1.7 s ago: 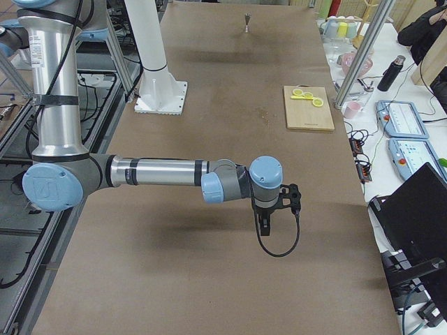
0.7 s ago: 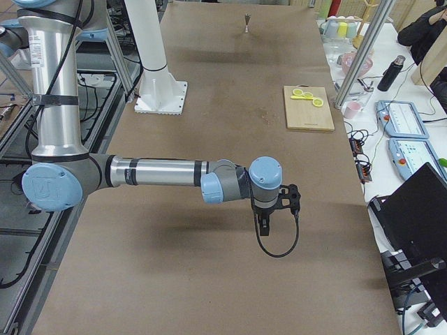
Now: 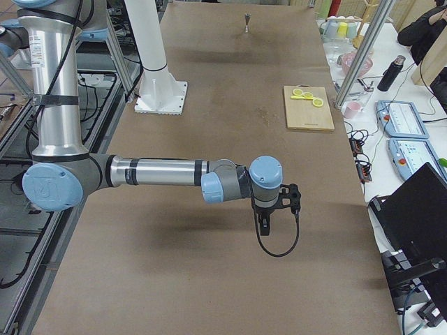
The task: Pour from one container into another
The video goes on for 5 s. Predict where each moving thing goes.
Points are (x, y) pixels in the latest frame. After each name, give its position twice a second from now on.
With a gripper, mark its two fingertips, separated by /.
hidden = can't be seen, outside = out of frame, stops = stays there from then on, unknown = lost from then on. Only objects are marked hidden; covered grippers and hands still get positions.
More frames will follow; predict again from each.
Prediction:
robot's right gripper: (262, 206)/(264, 230) (263, 206)/(265, 230) (264, 204)/(266, 229) (265, 204)/(267, 228) (265, 204)/(267, 228) (265, 202)/(267, 226) (266, 200)/(268, 224) (267, 195)/(271, 219) (268, 182)/(276, 205) (264, 161)/(277, 179) (253, 157)/(270, 170)

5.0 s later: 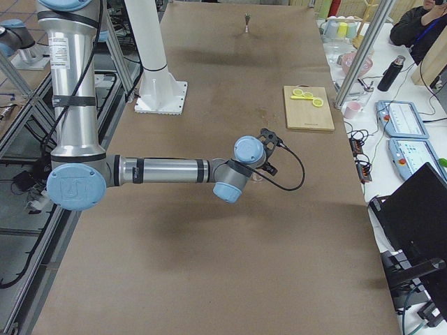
robot's left gripper: outside outside outside outside outside outside/(234, 2) outside/(238, 4) (239, 1)/(238, 7) (240, 1)/(239, 6) (239, 7)/(238, 12) (238, 12)/(237, 18)
robot's right gripper: (253, 157)/(270, 170) (240, 170)/(259, 177) (245, 179)/(265, 184) (252, 177)/(271, 182) (253, 172)/(273, 176) (252, 171)/(271, 175) (252, 170)/(270, 174) (254, 170)/(270, 173) (254, 171)/(268, 173) (257, 174)/(267, 176) (259, 174)/(269, 176)

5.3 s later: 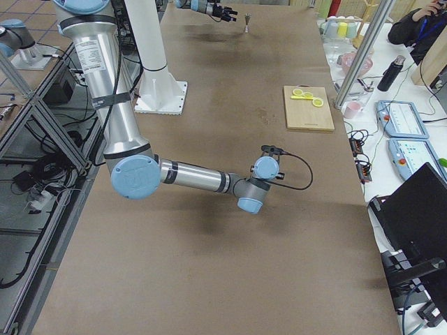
steel jigger: (247, 23) (247, 23) (247, 23) (247, 23) (247, 23) (247, 23) (247, 23) (247, 23) (249, 24) (255, 25) (262, 27)
robot's left gripper: (238, 14)/(237, 20) (237, 18)/(237, 24) (238, 19)/(239, 25) (239, 21)/(241, 27) (242, 20)/(244, 26) (244, 21)/(246, 26) (247, 21)/(250, 26) (249, 22)/(251, 25) (251, 24)/(252, 25) (258, 19)/(259, 21) (267, 26)/(267, 28)
robot's right gripper: (264, 172)/(274, 175) (277, 154)/(287, 155) (279, 130)/(289, 131) (277, 115)/(288, 115) (275, 108)/(285, 107) (263, 108)/(273, 106) (258, 107)/(268, 105) (261, 107)/(272, 104) (262, 107)/(273, 104) stops

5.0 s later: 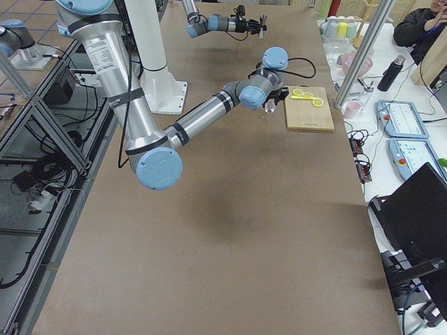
steel jigger: (262, 27) (268, 38) (272, 46) hidden hidden hidden (281, 74) stops
small clear glass cup: (270, 105) (270, 100) (271, 94) (276, 85) (283, 81) (290, 77) (296, 73) (299, 67) (300, 64) (298, 65) (296, 66)
robot's left gripper: (267, 26)/(267, 28) (273, 37)/(273, 39) (279, 54)/(279, 56) (285, 67)/(285, 69) (288, 76)/(287, 78) stops
robot's right gripper: (265, 106)/(275, 104) (264, 102)/(275, 100) (265, 95)/(276, 93) (270, 86)/(281, 84) (272, 81)/(282, 79) (279, 80)/(289, 78) (293, 75)/(303, 73) (294, 70)/(303, 68) (294, 69)/(303, 67) (292, 70)/(301, 68) (289, 71)/(298, 69)

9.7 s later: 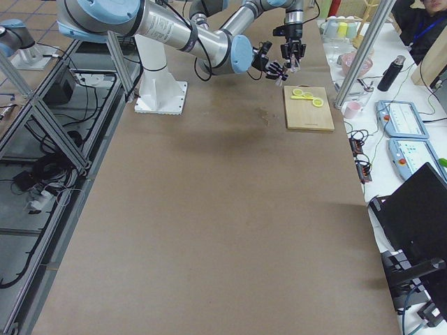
steel jigger: (283, 74) (283, 73) (283, 72) hidden hidden hidden (273, 24) (266, 25) (255, 25) (250, 28) (247, 32)
small clear glass cup: (293, 65) (298, 63) (302, 61) (302, 70) (296, 88) hidden hidden hidden hidden hidden hidden
robot's left gripper: (288, 76)/(287, 78) (289, 75)/(288, 77) (288, 73)/(287, 75) (291, 70)/(290, 72) (295, 64)/(295, 66) (294, 44)/(294, 46) (282, 29)/(282, 31) (271, 22)/(271, 23) (258, 26)/(258, 27) (253, 29)/(253, 30) (250, 33)/(250, 34)
robot's right gripper: (290, 69)/(297, 69) (294, 69)/(301, 68) (297, 65)/(306, 63) (299, 70)/(309, 68) (291, 90)/(302, 89) (278, 112)/(289, 112) (271, 124)/(282, 124) (266, 138)/(276, 140) (253, 141)/(263, 143) (248, 142)/(257, 144) (247, 143)/(256, 145)

